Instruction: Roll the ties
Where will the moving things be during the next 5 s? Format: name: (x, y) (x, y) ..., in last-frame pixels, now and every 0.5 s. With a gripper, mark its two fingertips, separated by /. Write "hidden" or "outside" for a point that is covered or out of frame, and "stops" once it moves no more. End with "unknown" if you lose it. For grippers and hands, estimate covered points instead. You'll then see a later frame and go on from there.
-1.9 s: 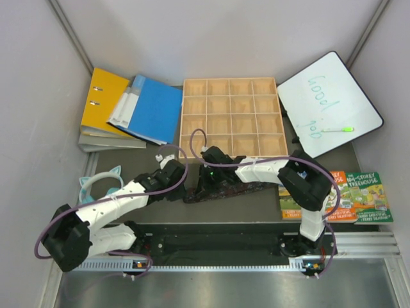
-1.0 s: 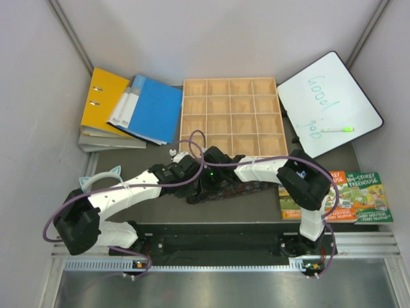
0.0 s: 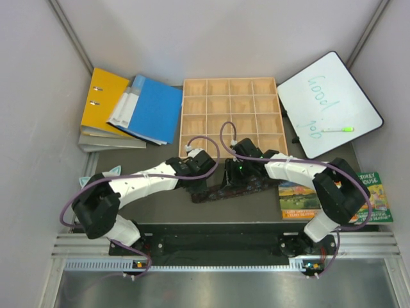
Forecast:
robot's left gripper: (200, 191)/(203, 191) (203, 191)/(213, 191) (205, 186)/(219, 186) (189, 184)/(203, 183) (170, 192)/(185, 191) (170, 195)/(184, 193) (184, 194)/(196, 193) (193, 196)/(204, 194) (192, 195)/(194, 195) (200, 203)/(200, 203) (206, 206)/(206, 206)
robot's right gripper: (222, 188)/(229, 188) (225, 188)/(232, 189) (224, 187)/(231, 187) (212, 190)/(221, 189) (201, 185)/(209, 184) (207, 188)/(209, 187) (211, 190)/(213, 190) (212, 190)/(216, 189) (211, 187)/(222, 185) (196, 171)/(206, 168) (196, 179)/(205, 177)

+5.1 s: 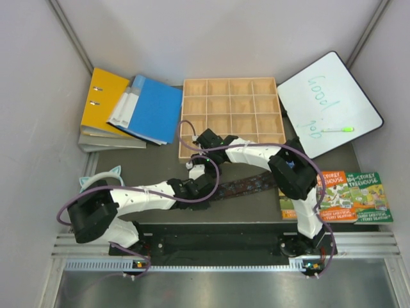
robot's left gripper: (206, 205)/(206, 205) (206, 200)/(206, 200) (207, 198)/(207, 198) (207, 203)/(212, 202) (197, 205)/(206, 205) (189, 205)/(201, 204) (178, 191)/(193, 189) (176, 194)/(191, 192) (180, 195)/(194, 193) (181, 193)/(194, 190) (188, 192)/(198, 189)
robot's right gripper: (197, 183)/(206, 181) (202, 185)/(211, 183) (203, 184)/(213, 183) (208, 186)/(220, 185) (203, 183)/(215, 181) (213, 177)/(223, 177) (212, 189)/(220, 189) (213, 196)/(220, 195) (209, 192)/(214, 192) (203, 191)/(207, 191) (204, 190)/(209, 190)

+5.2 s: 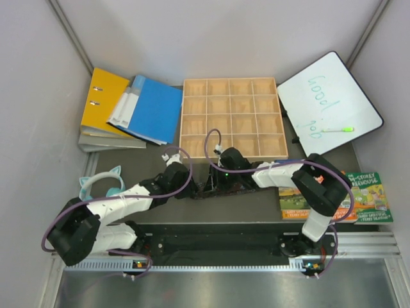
dark patterned tie: (236, 186) (234, 188) (230, 190) (225, 192) (223, 193) (224, 193) stops
robot's left gripper: (191, 191)/(198, 189) (194, 189)/(197, 188) (183, 190)/(186, 190) (180, 190)/(183, 190) (179, 190)/(182, 190) (188, 192)/(191, 192) (195, 192)/(198, 192) (200, 191)/(216, 192) (177, 177)/(196, 175) (156, 189)/(175, 185) (159, 195)/(175, 192)
robot's right gripper: (204, 190)/(210, 190) (209, 187)/(220, 188) (201, 183)/(206, 183) (191, 194)/(193, 194) (187, 196)/(189, 196) (201, 191)/(208, 193) (227, 183)/(237, 186) (230, 183)/(239, 186) (215, 184)/(227, 186) (198, 191)/(212, 192) (199, 193)/(203, 194)

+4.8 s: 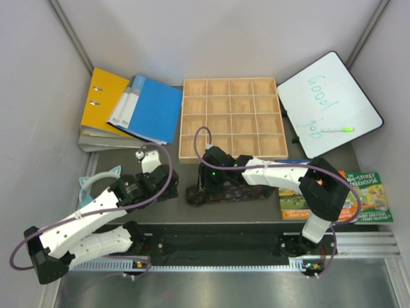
dark patterned tie: (227, 193) (229, 193) (231, 194) (231, 194) (229, 194) (217, 193) (213, 193) (215, 193) (217, 193) (215, 193) (213, 193)
robot's left gripper: (156, 193)/(173, 189) (166, 197)/(181, 194) (181, 200)/(197, 198) (196, 198)/(206, 197) (198, 197)/(201, 197) (181, 192)/(184, 193) (185, 190)/(187, 190) (195, 192)/(199, 194) (203, 188)/(217, 194) (208, 180)/(224, 184) (163, 188)/(173, 187)
robot's right gripper: (196, 193)/(205, 193) (203, 196)/(206, 196) (216, 197)/(218, 197) (218, 197)/(220, 197) (215, 195)/(225, 196) (217, 187)/(228, 189) (232, 180)/(243, 183) (244, 181)/(255, 185) (253, 180)/(264, 184) (252, 175)/(264, 180) (219, 183)/(231, 184)

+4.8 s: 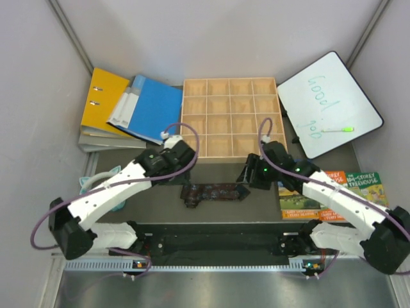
robot's left gripper: (170, 180)/(185, 180) (170, 203)/(170, 203) (184, 221)/(184, 221) (190, 209)/(190, 209) (191, 197)/(191, 197) (190, 195)/(190, 195) (188, 192)/(192, 191) (171, 187)/(186, 183) (171, 178)/(187, 174) (175, 183)/(192, 180) (177, 183)/(194, 180)
robot's right gripper: (238, 181)/(249, 184) (198, 164)/(211, 165) (192, 172)/(203, 170) (189, 178)/(199, 176) (187, 182)/(197, 181) (186, 182)/(197, 180) (194, 161)/(207, 161) (200, 171)/(210, 172) (202, 181)/(208, 182) (201, 184)/(203, 184) (196, 186)/(197, 187)

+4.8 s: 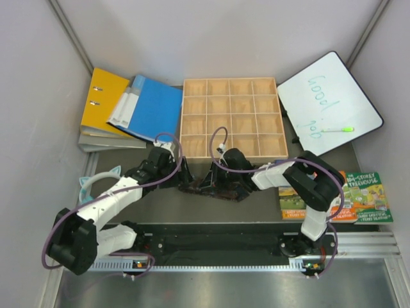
dark patterned tie: (212, 188) (212, 188) (212, 188) (203, 185) (205, 186) (213, 188) (218, 189) (216, 188) (214, 187) stops
robot's left gripper: (176, 183)/(193, 180) (179, 187)/(194, 184) (183, 185)/(188, 184) (174, 182)/(180, 182) (179, 178)/(184, 179) (191, 178)/(195, 179) (197, 182)/(201, 184) (196, 183)/(206, 190) (199, 184)/(213, 192) (198, 172)/(216, 177) (169, 170)/(187, 168)
robot's right gripper: (199, 186)/(201, 187) (195, 185)/(197, 186) (194, 185)/(198, 187) (213, 174)/(221, 177) (237, 169)/(246, 173) (248, 167)/(257, 172) (253, 170)/(262, 174) (254, 171)/(264, 176) (254, 166)/(264, 171) (251, 163)/(260, 169) (221, 181)/(229, 184)

